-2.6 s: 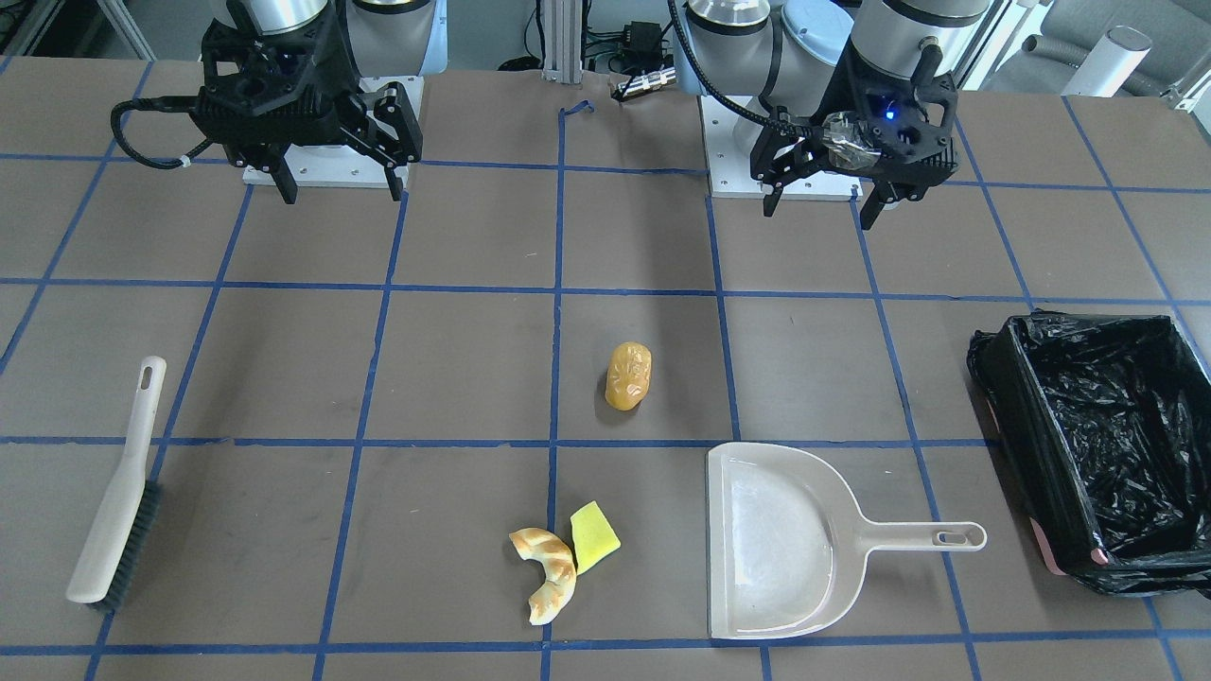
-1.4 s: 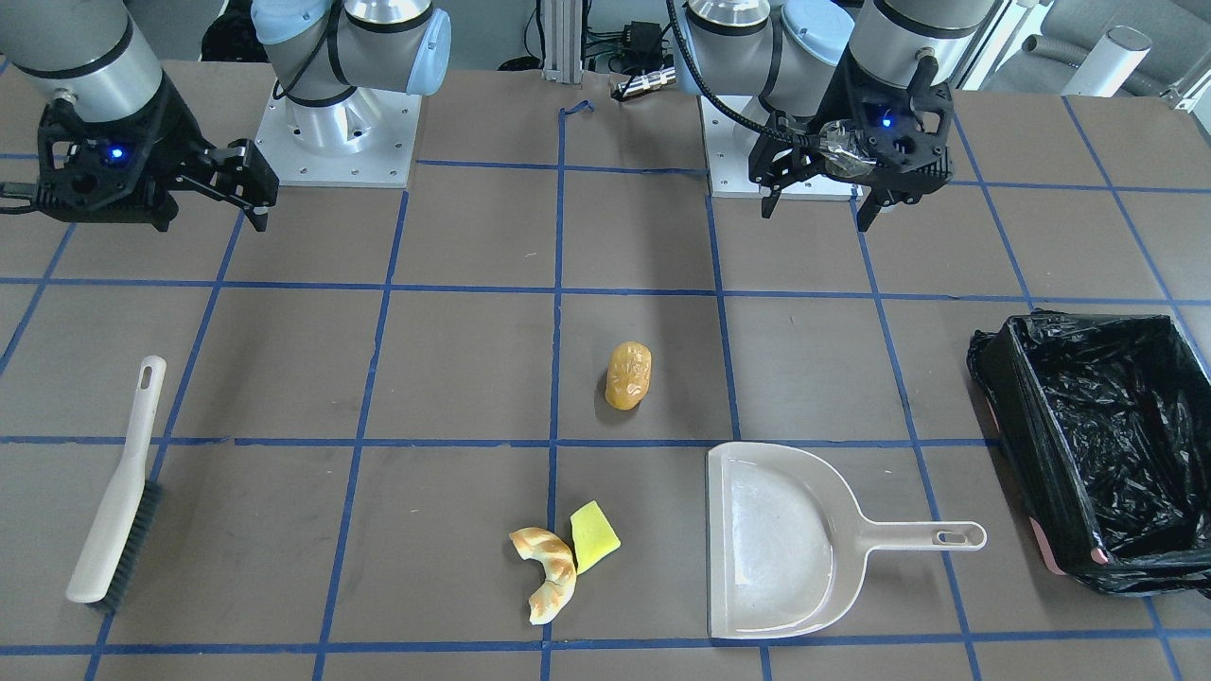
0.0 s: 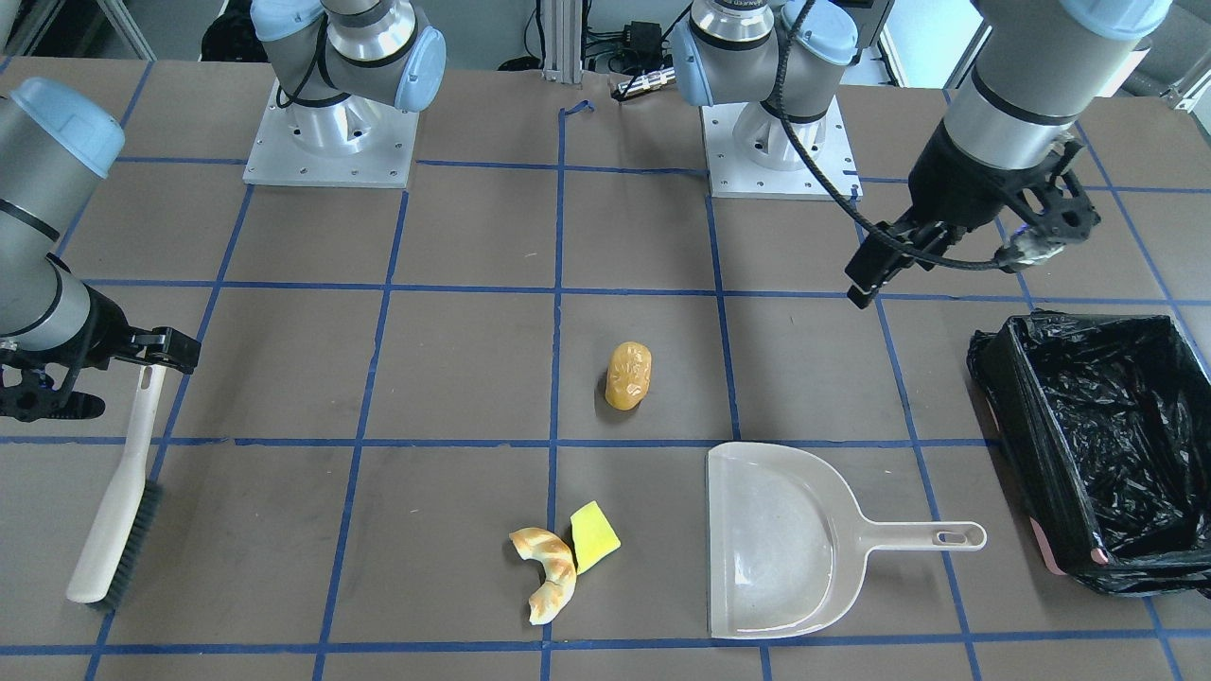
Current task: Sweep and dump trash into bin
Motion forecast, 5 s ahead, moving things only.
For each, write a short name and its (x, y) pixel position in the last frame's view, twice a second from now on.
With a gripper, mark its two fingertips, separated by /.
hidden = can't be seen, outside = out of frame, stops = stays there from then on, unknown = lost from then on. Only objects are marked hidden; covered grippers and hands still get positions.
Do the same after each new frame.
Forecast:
white hand brush: (121, 496) (121, 496) (121, 496) (120, 496) (119, 496) (125, 490) (221, 492) (340, 496) (437, 500) (487, 501) (540, 501)
croissant: (547, 573) (547, 573) (547, 573) (547, 573) (547, 573) (547, 573) (547, 573) (547, 573) (548, 573) (552, 573) (578, 573)
robot's left gripper: (917, 269)/(856, 303) (979, 299)/(953, 358) (975, 329)/(985, 401) (948, 392)/(971, 465) (935, 441)/(958, 514) (910, 472)/(932, 544) (903, 496)/(924, 568) (898, 502)/(918, 574) (897, 506)/(914, 566) (903, 526)/(910, 553) (899, 527)/(905, 554)
robot's right gripper: (187, 366)/(107, 361) (178, 372)/(102, 365) (178, 387)/(105, 380) (178, 388)/(116, 382) (164, 386)/(143, 384) (169, 377)/(147, 375) (241, 369)/(218, 369) (378, 368)/(356, 368) (458, 386)/(437, 386) (506, 391)/(485, 390) (553, 395)/(533, 395)

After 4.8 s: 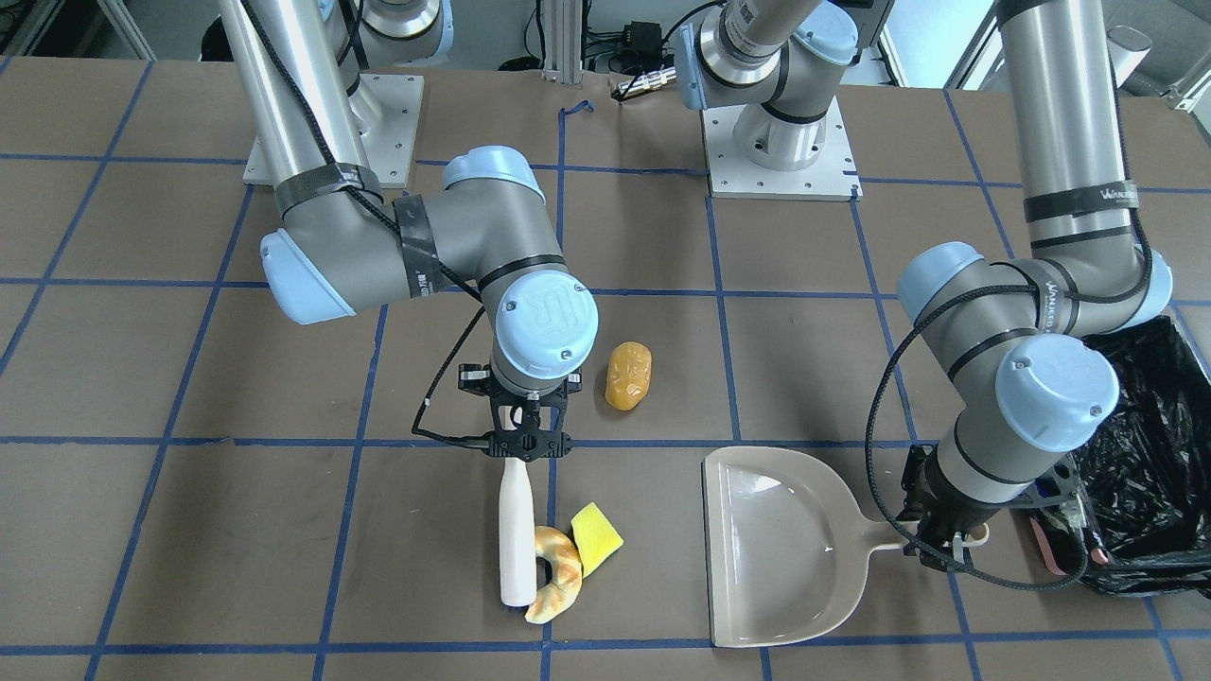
white hand brush: (517, 501) (575, 500) (614, 498) (650, 497) (686, 496) (705, 497) (720, 498) (734, 500) (736, 502) (735, 503) (723, 500)
croissant: (554, 573) (613, 571) (655, 575) (695, 578) (735, 582) (742, 584) stops
yellow sponge piece: (596, 537) (639, 525) (657, 519) (672, 513) (687, 508) (698, 509) (710, 512) (720, 515) (726, 516) (731, 518) (734, 523)
robot's right gripper: (535, 393)/(515, 393) (578, 393)/(559, 392) (621, 390)/(602, 390) (660, 388)/(640, 387) (695, 392)/(675, 390) (715, 391)/(695, 389) (734, 392)/(714, 389) (753, 390)/(733, 387) (768, 386)/(746, 383) (753, 383)/(731, 380) (747, 377)/(724, 374)

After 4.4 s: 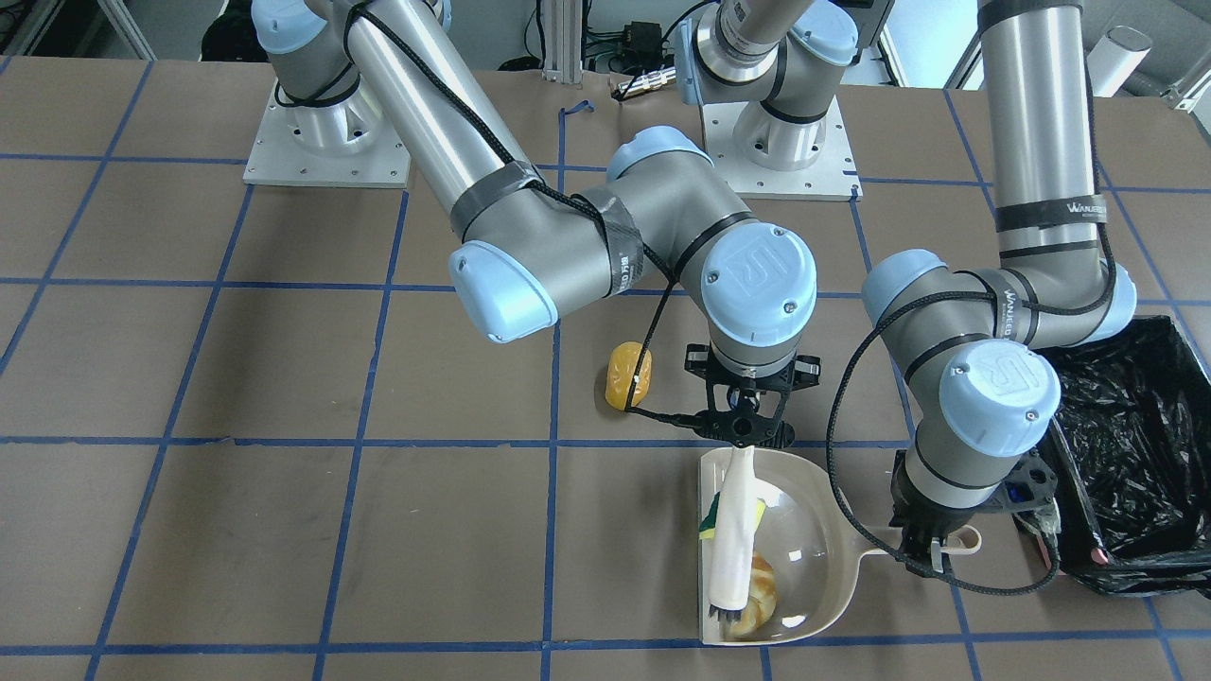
white hand brush: (738, 503) (726, 500) (741, 502) (758, 510) (734, 527) (724, 533) (683, 510) (614, 460) (544, 411) (527, 375) (527, 344)
beige dustpan: (795, 545) (795, 545) (794, 544) (793, 543) (792, 543) (790, 540) (787, 524) (783, 493) (779, 463) (779, 439) (780, 418)
croissant: (749, 588) (748, 588) (747, 586) (745, 584) (746, 586) (747, 585) (745, 569) (741, 538) (737, 507) (739, 482) (742, 460)
yellow sponge piece: (730, 516) (733, 522) (756, 522) (777, 522) (764, 529) (762, 526) (759, 509) (754, 481) (750, 453) (751, 430) (753, 409)
robot's left gripper: (896, 532)/(902, 558) (896, 531)/(901, 558) (894, 530)/(899, 557) (893, 529)/(898, 556) (893, 529)/(898, 555) (893, 528)/(898, 555) (891, 523)/(896, 549) (898, 510)/(903, 536) (881, 460)/(885, 484) (862, 403)/(866, 426) (867, 369)/(871, 391)
robot's right gripper: (759, 385)/(737, 382) (745, 377)/(723, 374) (772, 374)/(750, 371) (780, 382)/(757, 382) (722, 407)/(701, 411) (693, 423)/(673, 429) (651, 426)/(631, 432) (583, 388)/(563, 395) (511, 312)/(491, 318) (484, 232)/(463, 234) (510, 201)/(490, 200)

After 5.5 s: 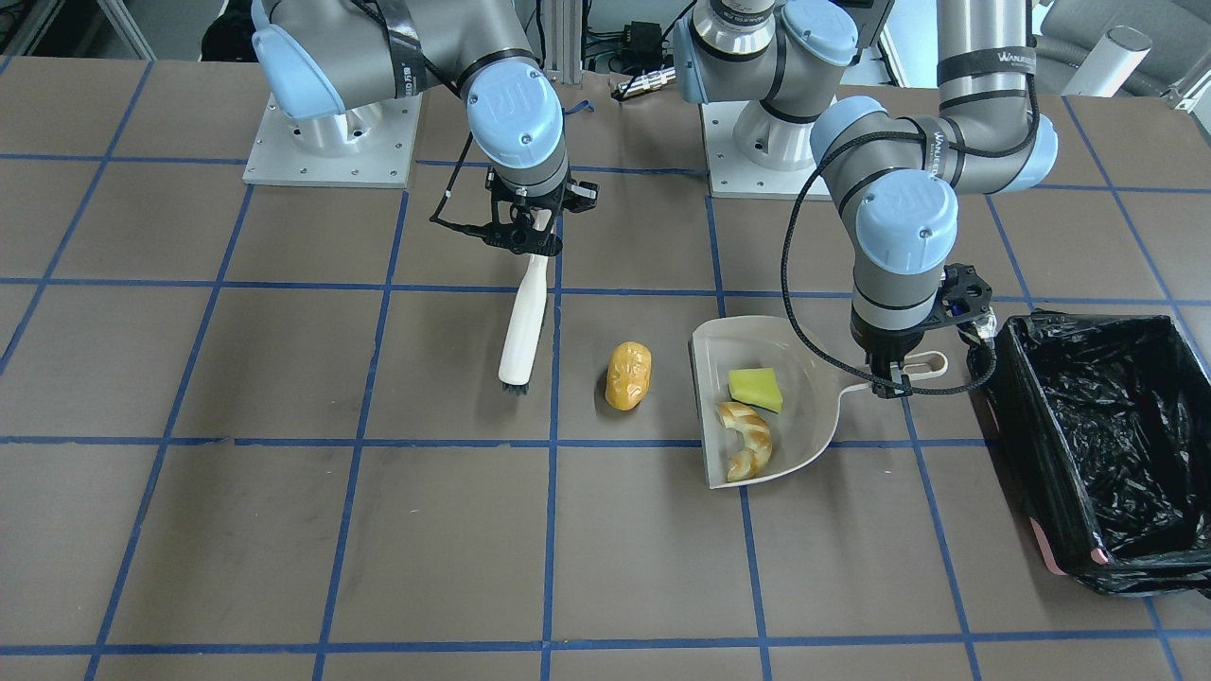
white hand brush: (526, 314) (588, 336) (650, 358) (712, 380) (617, 389) (520, 399) (422, 408) (272, 464) (153, 505) (115, 509) (122, 503)
beige dustpan: (781, 397) (778, 399) (774, 401) (770, 403) (769, 408) (768, 414) (766, 420) (848, 409) (939, 391) (1034, 366) (1097, 368)
golden-brown potato: (628, 375) (668, 387) (709, 400) (749, 412) (748, 418) (746, 424) (744, 429) (831, 418) (927, 400) (1024, 372) (1085, 371)
croissant: (745, 439) (752, 444) (759, 449) (766, 454) (765, 462) (764, 470) (763, 478) (847, 474) (939, 460) (1031, 430) (1090, 426)
yellow sponge piece: (755, 388) (766, 389) (776, 390) (787, 392) (786, 398) (785, 404) (783, 410) (868, 406) (960, 394) (1041, 373) hidden
robot's left gripper: (872, 368)/(878, 390) (860, 372)/(866, 394) (860, 374)/(866, 395) (861, 375)/(868, 396) (861, 376)/(868, 397) (843, 383)/(850, 405) (866, 391)/(875, 415) (949, 395)/(960, 420) (1046, 383)/(1060, 408) (1145, 361)/(1159, 386) outside
robot's right gripper: (559, 207)/(541, 204) (613, 231)/(595, 227) (683, 267)/(665, 264) (717, 286)/(699, 285) (678, 284)/(660, 285) (601, 271)/(581, 271) (441, 279)/(418, 279) (278, 330)/(253, 328) (191, 391)/(167, 390) (155, 394)/(131, 393) (158, 383)/(135, 382)

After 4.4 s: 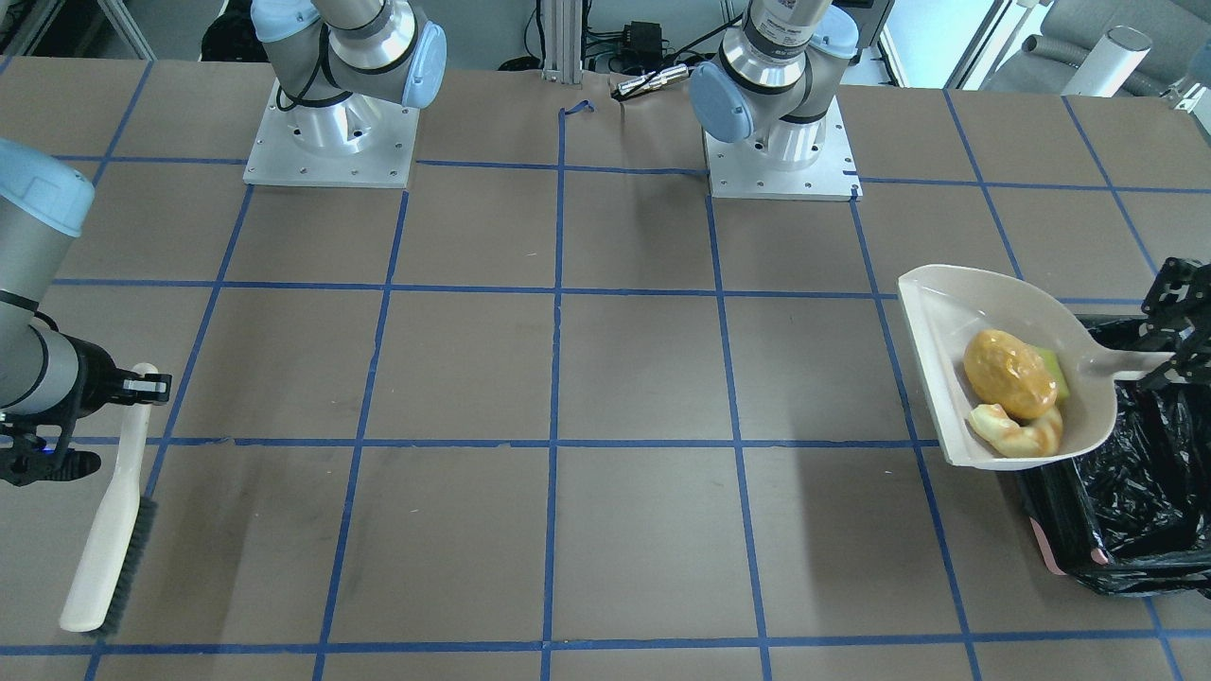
white hand brush: (114, 511) (120, 504) (127, 498) (134, 492) stops
beige dustpan: (1020, 365) (1083, 368) (1147, 370) (1209, 373) (1209, 387) (1209, 401) (1209, 412) hidden hidden (1209, 412) (1138, 422)
golden-brown potato: (1010, 373) (1071, 371) (1132, 370) (1193, 369) (1155, 368) (1116, 368) (1086, 367) stops
croissant: (1018, 431) (1077, 427) (1136, 423) (1195, 418) (1192, 426) (1189, 433) (1174, 441) (1123, 449) (1088, 454) (1088, 454) hidden
yellow sponge piece: (1041, 373) hidden hidden hidden hidden hidden hidden hidden (1164, 481) stops
robot's left gripper: (1125, 364)/(1139, 388) (1209, 354)/outside outside outside outside outside outside outside outside outside outside
robot's right gripper: (159, 396)/(135, 395) (157, 385)/(134, 384) (160, 381)/(137, 380) (165, 381)/(143, 380) (167, 382)/(145, 382) (168, 383)/(146, 383) (170, 387)/(141, 387) (184, 387)/(109, 386) (132, 378)/(42, 375) (131, 272)/(26, 269) (270, 217)/(164, 207)

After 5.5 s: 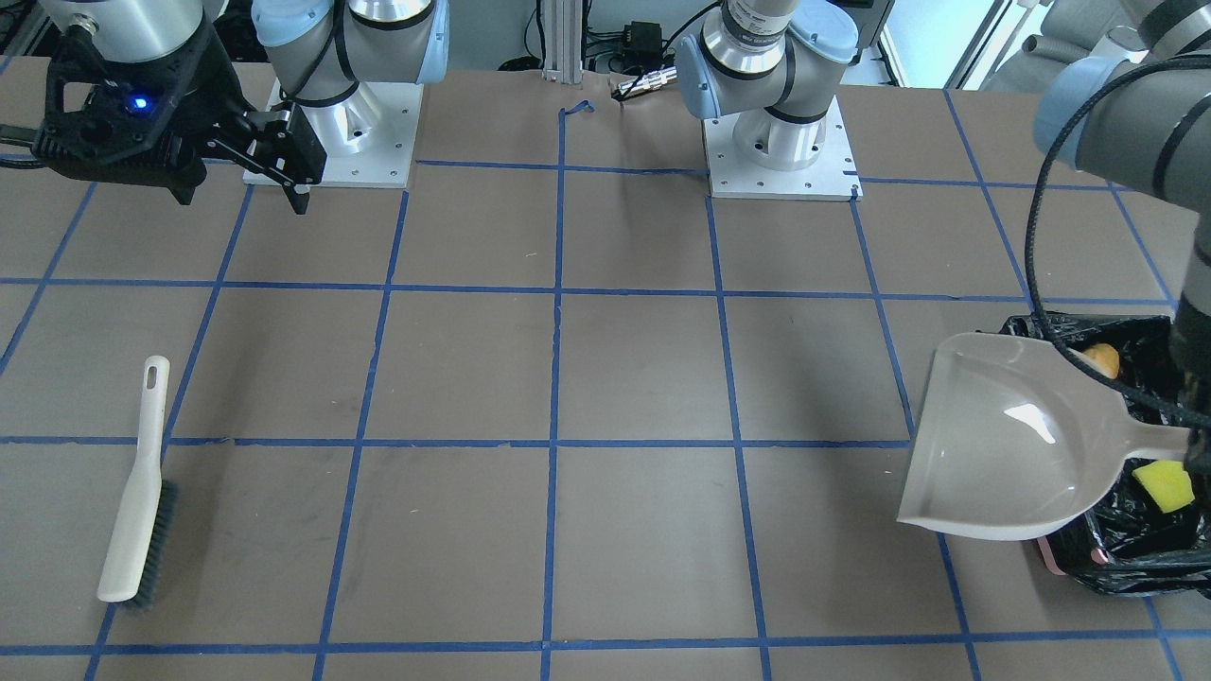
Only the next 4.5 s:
beige dustpan: (1031, 437) (919, 480) (858, 506) (801, 531) (796, 538) (791, 545) stops
robot's left gripper: (1206, 441)/(1208, 470) (1052, 474)/(1058, 503) (953, 507)/(959, 536) (912, 522)/(916, 550) (900, 532)/(905, 559) (896, 536)/(901, 563) stops
robot's right gripper: (299, 207)/(193, 198) (302, 231)/(194, 224) stops

